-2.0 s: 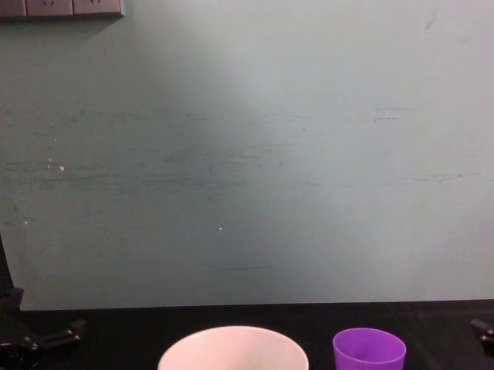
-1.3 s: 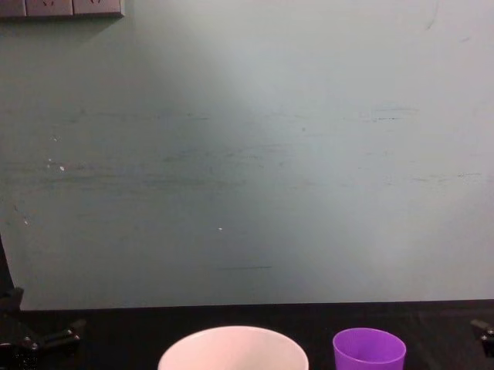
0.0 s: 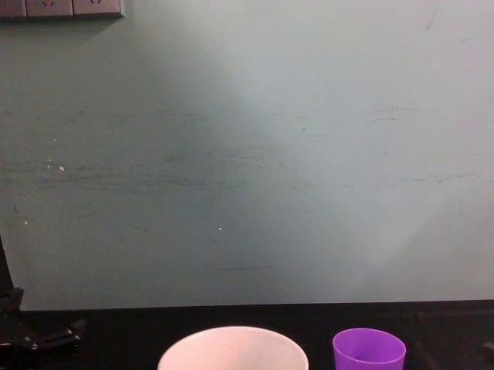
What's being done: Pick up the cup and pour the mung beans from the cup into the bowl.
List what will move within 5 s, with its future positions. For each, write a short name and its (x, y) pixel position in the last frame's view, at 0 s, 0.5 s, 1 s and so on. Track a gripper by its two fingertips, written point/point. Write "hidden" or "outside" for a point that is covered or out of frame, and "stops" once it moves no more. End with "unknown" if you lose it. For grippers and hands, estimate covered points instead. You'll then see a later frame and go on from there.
purple plastic cup: (369, 362) (369, 362) (369, 362) (369, 362) (368, 339) (371, 297) (372, 276) stops
robot's right gripper: outside/(481, 349) outside/(428, 345) outside/(392, 348) outside/(379, 348) (332, 348)/(371, 327) (334, 265)/(374, 247) stops

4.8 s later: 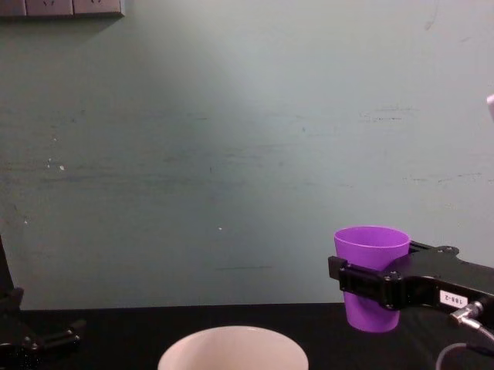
purple plastic cup: (372, 277) (372, 277) (372, 277) (372, 277) (372, 277) (366, 277) (345, 268) (313, 269) (282, 280) (278, 287) (274, 294)
robot's right gripper: (334, 263)/(375, 246) (334, 263)/(375, 246) (334, 263)/(375, 246) (334, 263)/(375, 246) (334, 263)/(375, 246) (332, 264)/(372, 245) (314, 280)/(346, 239) (285, 287)/(303, 234) (269, 304)/(272, 246) (256, 318)/(249, 259) (260, 326)/(248, 268)

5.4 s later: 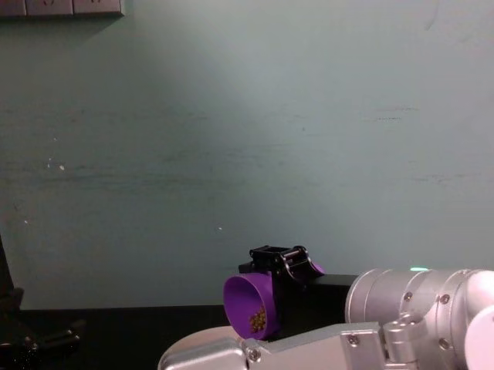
purple plastic cup: (270, 300) (268, 298) (268, 299) (269, 299) (269, 297) (269, 296) (266, 292) (263, 290) (260, 288) (258, 286) (254, 285)
mung beans: (259, 319) (253, 322) (252, 325) (252, 326) (252, 326) (255, 324) (251, 323) hidden hidden hidden hidden
robot's right gripper: (258, 330)/(244, 273) (257, 328)/(241, 271) (259, 331)/(241, 275) (259, 330)/(241, 275) (259, 329)/(241, 274) (259, 327)/(241, 272) (257, 323)/(237, 269) (256, 321)/(233, 269) (252, 318)/(227, 267) (254, 316)/(225, 267) (253, 315)/(215, 274)

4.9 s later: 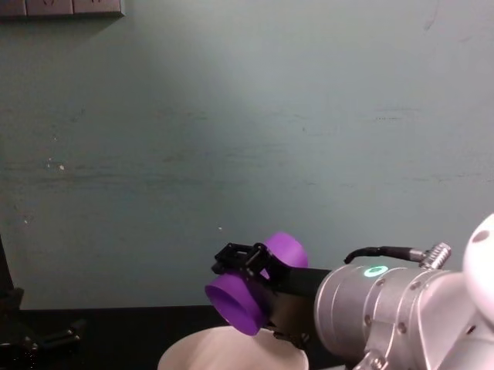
purple plastic cup: (256, 284) (246, 287) (247, 282) (265, 249) (284, 231) (303, 212) (317, 210) (344, 232) (371, 271) (371, 309) (371, 344)
robot's right gripper: (254, 315)/(219, 271) (249, 315)/(204, 283) (250, 316)/(203, 288) (257, 272)/(242, 217) (285, 223)/(307, 170) (290, 221)/(315, 171) (291, 227)/(316, 177) (317, 234)/(355, 198) (337, 265)/(379, 248) (333, 317)/(374, 303) (336, 333)/(376, 318)

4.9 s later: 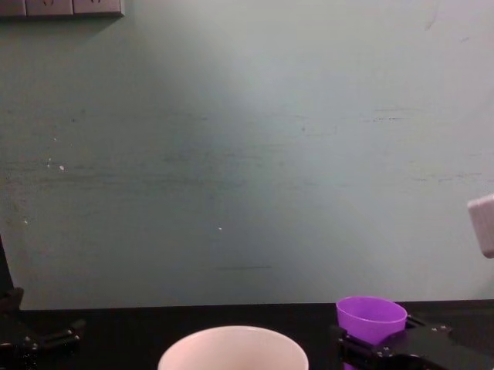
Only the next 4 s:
purple plastic cup: (371, 343) (371, 349) (371, 355) stops
robot's right gripper: (335, 332)/(376, 317) (334, 340)/(375, 324) (330, 350)/(386, 328) (331, 328)/(388, 309) (350, 260)/(409, 245) (416, 259)/(473, 241) (428, 307)/(485, 285) stops

